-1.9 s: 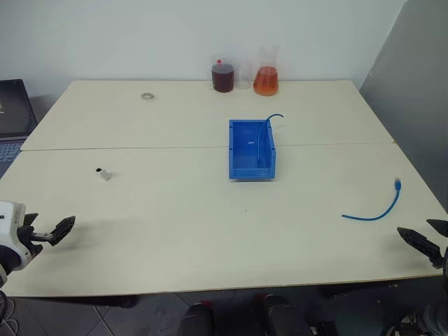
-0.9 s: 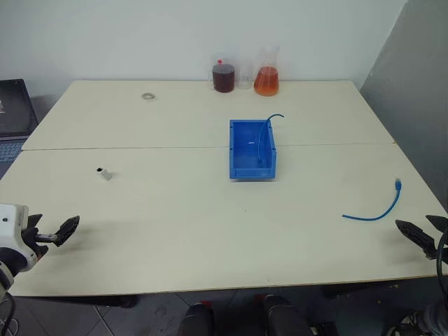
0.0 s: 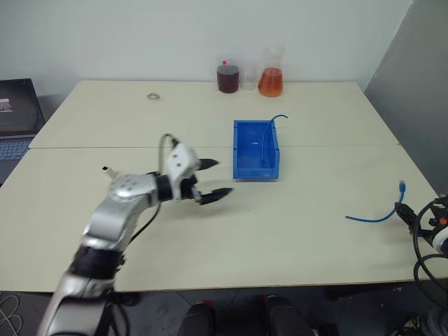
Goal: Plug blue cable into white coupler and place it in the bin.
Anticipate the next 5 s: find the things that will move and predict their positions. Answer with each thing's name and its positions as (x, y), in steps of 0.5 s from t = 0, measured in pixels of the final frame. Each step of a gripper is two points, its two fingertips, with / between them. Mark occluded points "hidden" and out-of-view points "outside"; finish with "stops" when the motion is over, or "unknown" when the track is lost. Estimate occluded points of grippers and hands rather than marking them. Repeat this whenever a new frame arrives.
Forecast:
blue ethernet cable: (384, 209) (384, 209) (384, 209) (386, 215) (355, 213) (292, 211) (244, 215) (235, 216) stops
left gripper: (219, 162)/(233, 188) (269, 177)/(272, 210) (266, 182)/(269, 215) (259, 186)/(262, 217) (225, 200)/(239, 226) (186, 222)/(211, 238) (155, 240)/(188, 245) (147, 232)/(177, 240) (144, 217)/(169, 231) (141, 202)/(161, 223) (184, 196)/(190, 222)
right gripper: (422, 204)/(395, 203) (414, 192)/(391, 194) (407, 191)/(387, 189) (399, 195)/(391, 195) (344, 194)/(342, 196) (272, 195)/(270, 199) (222, 203)/(220, 208) (222, 196)/(218, 208) (235, 185)/(228, 206) (248, 174)/(238, 204) (248, 179)/(239, 208)

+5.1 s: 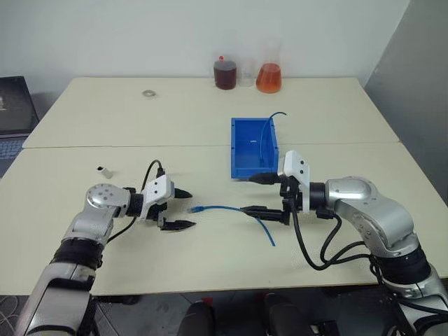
blue ethernet cable: (235, 215) (235, 215) (239, 216) (283, 126) (315, 113) (328, 101) (327, 100) (326, 100) (325, 97) stops
left gripper: (193, 196)/(196, 223) (196, 202)/(196, 220) (195, 209)/(196, 214) (233, 150)/(235, 154) (243, 150)/(245, 153) (251, 150)/(253, 153) (250, 151)/(252, 154) (250, 152)/(252, 155) (251, 154)/(253, 157) (252, 155)/(255, 160) (234, 162)/(239, 169)
right gripper: (249, 179)/(240, 209) (257, 178)/(246, 207) (258, 178)/(247, 207) (260, 160)/(244, 181) (279, 139)/(277, 143) (255, 148)/(252, 153) (255, 146)/(253, 150) (255, 146)/(253, 149) (252, 147)/(250, 150) stops

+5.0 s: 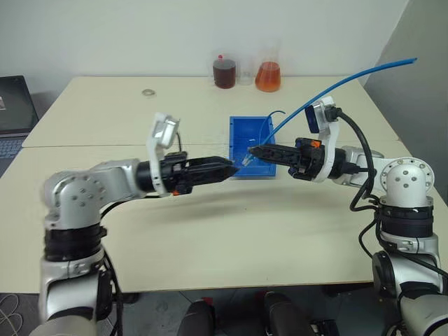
blue ethernet cable: (325, 94) (320, 94) (314, 94) (319, 96) (321, 96) (323, 95) (323, 97) (322, 97) (321, 101) (325, 100) (311, 116)
white coupler: hidden (104, 174) (104, 174) (104, 174) (104, 174) (104, 174) (104, 174) (104, 174) (109, 171) (157, 171) (222, 213)
left gripper: (234, 162)/(239, 169) (122, 184)/(153, 194) (76, 178)/(108, 187) (84, 173)/(113, 184) (92, 169)/(120, 179) (103, 164)/(131, 172) (102, 165)/(128, 174) (99, 168)/(119, 174) (104, 170)/(115, 174) (152, 169)/(162, 176) (221, 207)/(223, 220)
right gripper: (250, 148)/(248, 151) (246, 148)/(244, 151) (240, 150)/(238, 153) (245, 149)/(243, 152) (247, 149)/(245, 152) (248, 149)/(246, 152) (249, 149)/(246, 152) (249, 149)/(246, 152) (250, 152)/(248, 155) (252, 152)/(250, 155) (248, 165)/(246, 169)

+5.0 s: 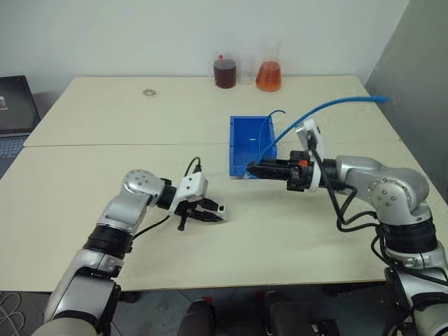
blue ethernet cable: (311, 116) (281, 157) (258, 186) (255, 189) (253, 190) (248, 192) (245, 195) (244, 197) (242, 200) (249, 200) (246, 194)
left gripper: (221, 207)/(223, 220) (225, 209)/(227, 221) (227, 208)/(229, 218) (226, 208)/(228, 218) (226, 208)/(228, 218) (224, 208)/(226, 218) (223, 207)/(225, 218) (222, 208)/(224, 218) (221, 209)/(223, 219) (225, 208)/(227, 218) (215, 195)/(218, 220)
right gripper: (248, 165)/(246, 169) (236, 186)/(235, 191) (227, 199)/(226, 205) (225, 200)/(223, 207) (223, 200)/(223, 206) (221, 200)/(221, 206) (219, 200)/(219, 206) (218, 201)/(218, 207) (217, 202)/(217, 207) (222, 201)/(222, 207) (223, 196)/(221, 202)

